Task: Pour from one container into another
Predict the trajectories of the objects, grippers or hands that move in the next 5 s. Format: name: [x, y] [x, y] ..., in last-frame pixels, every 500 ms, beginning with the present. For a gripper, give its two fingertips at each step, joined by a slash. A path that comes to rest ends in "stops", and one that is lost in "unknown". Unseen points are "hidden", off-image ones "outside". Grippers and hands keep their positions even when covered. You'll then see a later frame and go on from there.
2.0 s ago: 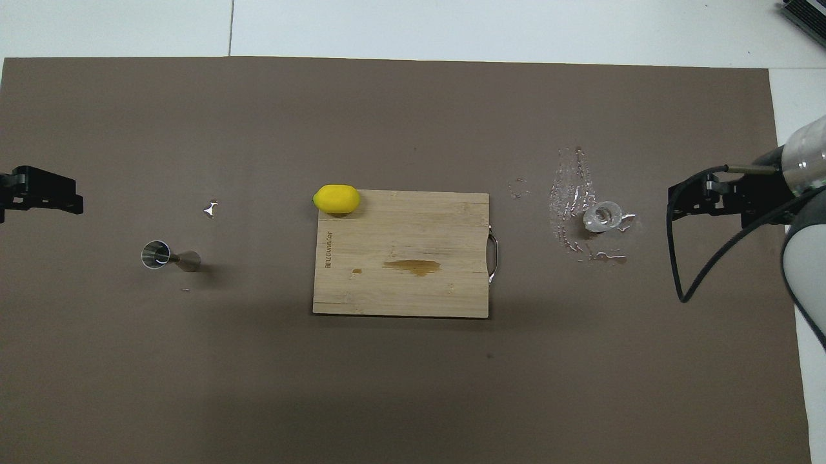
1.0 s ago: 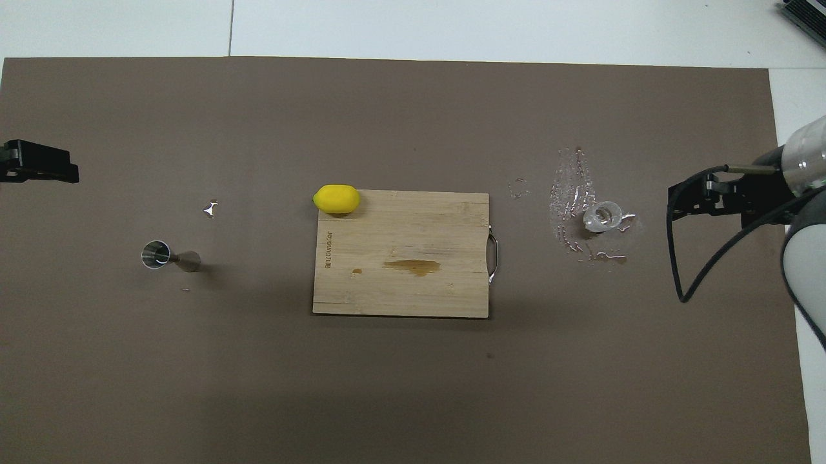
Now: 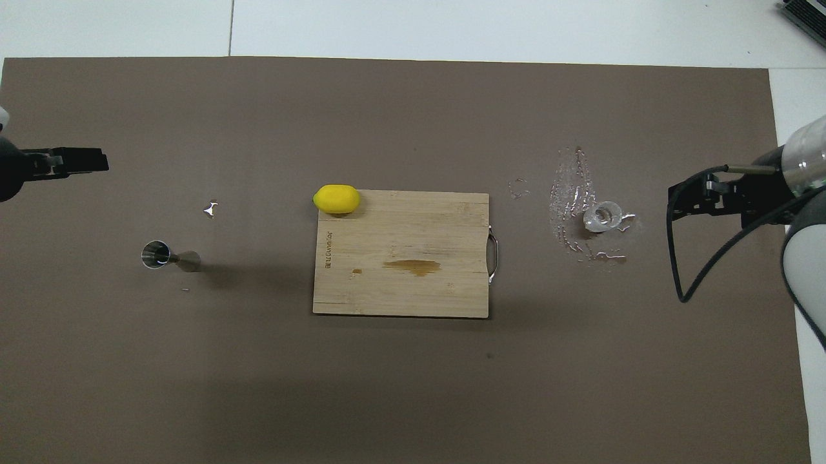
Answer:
robot's left gripper: [98, 159]/[31, 167] [120, 163]/[57, 169] [159, 165]/[100, 160] [158, 171]/[100, 161] [163, 197]/[110, 182] [135, 205]/[99, 180] [132, 230]/[115, 192] [129, 256]/[129, 211] [137, 267]/[134, 216] [152, 273]/[148, 225] [158, 278]/[156, 230]

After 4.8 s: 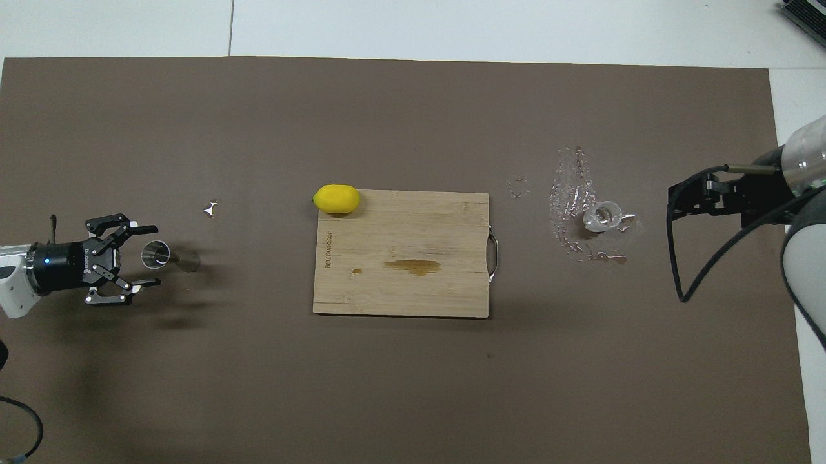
metal jigger: [170, 258] [170, 258] [170, 254] [187, 248] [237, 246] [313, 245] [385, 238] [396, 237] [399, 241] stops
robot's left gripper: [156, 277]/[154, 229] [161, 274]/[159, 233] [164, 266]/[163, 239] [182, 255]/[182, 228] [250, 254]/[253, 226] [323, 255]/[323, 227] [403, 247]/[397, 220] [404, 242]/[396, 216] [409, 248]/[400, 223] [409, 257]/[396, 218] [383, 257]/[368, 210]

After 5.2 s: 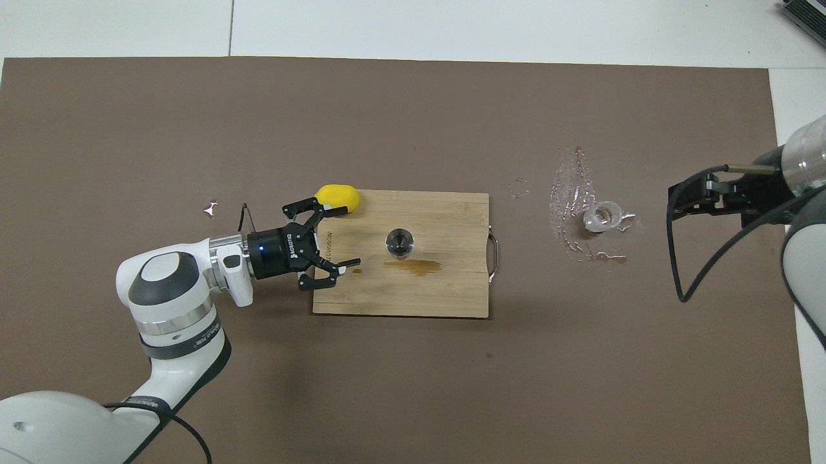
robot's left gripper: [356, 256]/[344, 209] [270, 275]/[266, 226] [156, 287]/[161, 236] [86, 259]/[100, 207] [23, 239]/[38, 182] [10, 221]/[22, 159] outside [26, 209]/[1, 155] [6, 215]/outside [22, 214]/outside [19, 205]/outside
robot's right gripper: [742, 220]/[673, 212] [743, 219]/[673, 212] [767, 218]/[698, 207] [761, 228]/[696, 205] [691, 233]/[654, 187] [651, 232]/[630, 185] [638, 245]/[626, 200] [621, 241]/[614, 198] [613, 243]/[605, 199] [604, 243]/[597, 201] [593, 225]/[592, 202]

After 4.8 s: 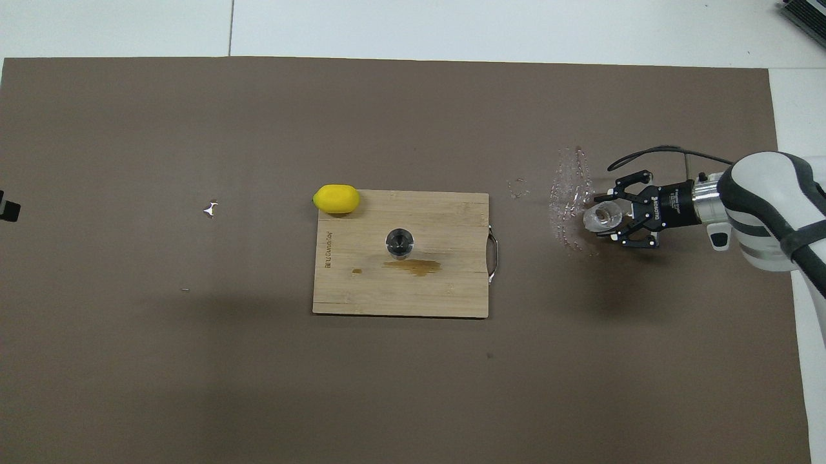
small clear glass: [601, 217] [578, 206] [538, 203] [480, 210] [445, 216] [429, 227] hidden hidden hidden hidden hidden
robot's left gripper: [6, 208]/outside [19, 200]/outside [17, 196]/outside [15, 205]/outside [10, 211]/outside [61, 211]/outside stops
robot's right gripper: [596, 229]/[594, 205] [575, 217]/[574, 192] [517, 222]/[511, 196] [479, 222]/[471, 195] [442, 229]/[435, 201] [438, 239]/[427, 213] [430, 243]/[417, 218] stops

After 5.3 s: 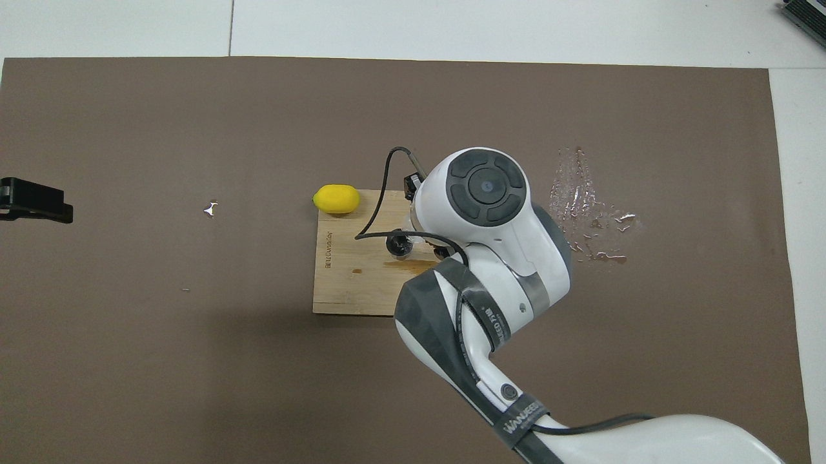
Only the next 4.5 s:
small clear glass: [418, 228] [470, 204] [548, 192] [570, 205] [576, 209] stops
robot's right gripper: [430, 235]/[418, 210] [472, 211]/[466, 185] [544, 208]/[543, 183] [565, 222]/[564, 199] [577, 229]/[576, 190] [607, 230]/[592, 186] [630, 227]/[589, 200] [678, 215]/[622, 201] [737, 208]/[669, 201] [737, 218]/[667, 213]

